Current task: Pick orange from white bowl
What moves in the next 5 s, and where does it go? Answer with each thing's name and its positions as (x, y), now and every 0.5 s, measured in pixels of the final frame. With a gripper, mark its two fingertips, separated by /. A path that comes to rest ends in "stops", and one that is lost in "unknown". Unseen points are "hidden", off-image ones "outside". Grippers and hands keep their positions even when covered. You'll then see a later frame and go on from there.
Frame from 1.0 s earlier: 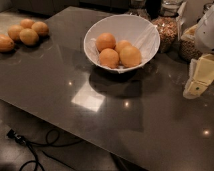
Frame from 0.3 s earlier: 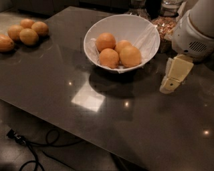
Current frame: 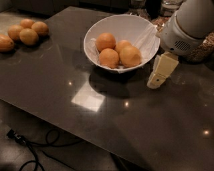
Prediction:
robot gripper with cream fingers: (152, 87)/(156, 35) (149, 87)/(155, 36) (142, 85)/(150, 37) (135, 84)/(145, 37) (130, 83)/(142, 38) (125, 78)/(138, 35) (123, 69)/(136, 28) (126, 63)/(139, 26) (125, 61)/(138, 28) (125, 63)/(137, 33) (124, 66)/(134, 39)

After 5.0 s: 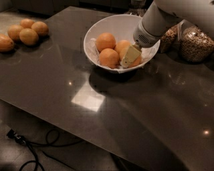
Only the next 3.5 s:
orange: (130, 57) (130, 57) (130, 57) (130, 57) (130, 57) (131, 54) (136, 45) (139, 39)
robot gripper with cream fingers: (124, 66)/(134, 39) (119, 69)/(130, 44) (119, 69)/(129, 48) (121, 67)/(129, 51) (121, 66)/(129, 51) (123, 62)/(130, 48) (128, 52)/(133, 39) (131, 46)/(136, 34)

